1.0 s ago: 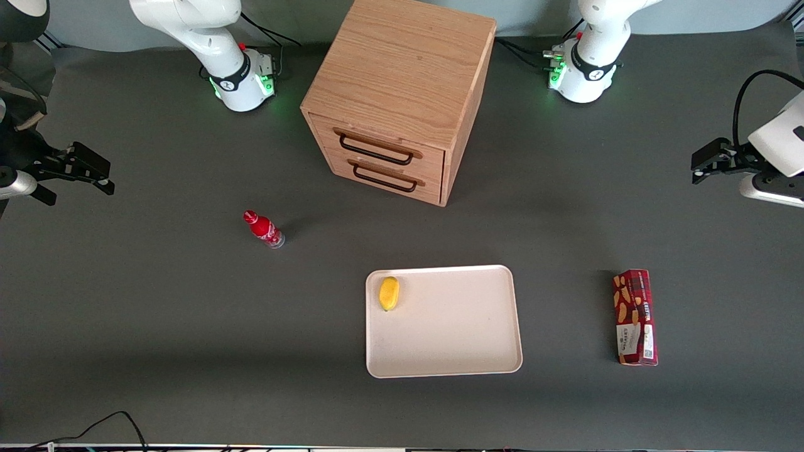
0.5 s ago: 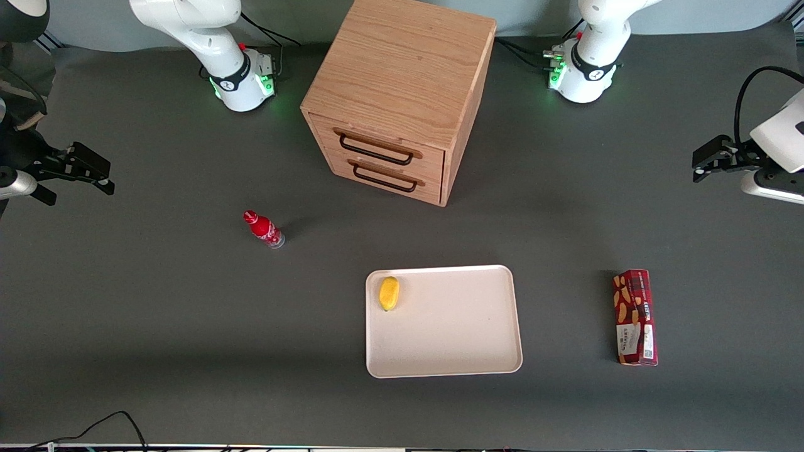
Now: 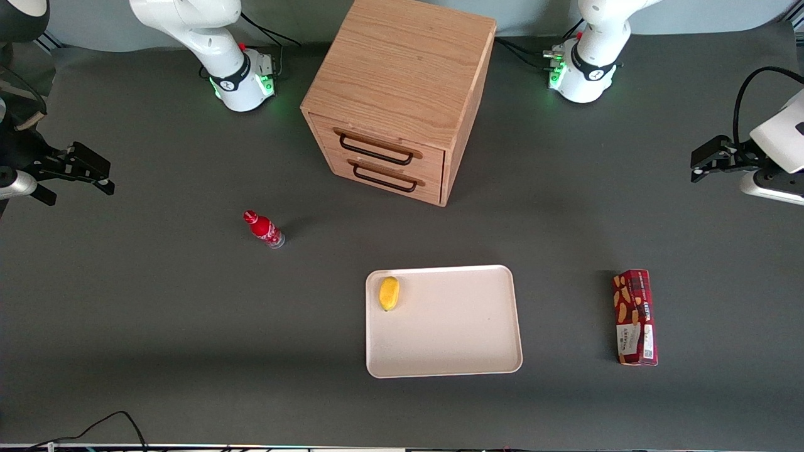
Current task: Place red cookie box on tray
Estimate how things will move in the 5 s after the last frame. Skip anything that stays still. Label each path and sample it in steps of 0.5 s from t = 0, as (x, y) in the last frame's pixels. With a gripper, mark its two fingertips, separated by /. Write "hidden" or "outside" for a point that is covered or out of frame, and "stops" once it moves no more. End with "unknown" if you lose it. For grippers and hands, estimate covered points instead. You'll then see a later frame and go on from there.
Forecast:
red cookie box: (634, 318) (634, 318) (634, 318) (634, 318) (634, 318) (613, 309) (575, 295) (538, 280) (513, 289) (495, 310) (492, 310)
gripper: (694, 178)/(752, 190) (698, 209)/(756, 221) (669, 311)/(718, 316) (644, 334)/(687, 337) (626, 341)/(661, 342) (635, 342)/(646, 343) (636, 329)/(647, 329) (560, 298)/(571, 297) (511, 327)/(520, 327) (491, 330)/(499, 330) (487, 335)/(510, 334)

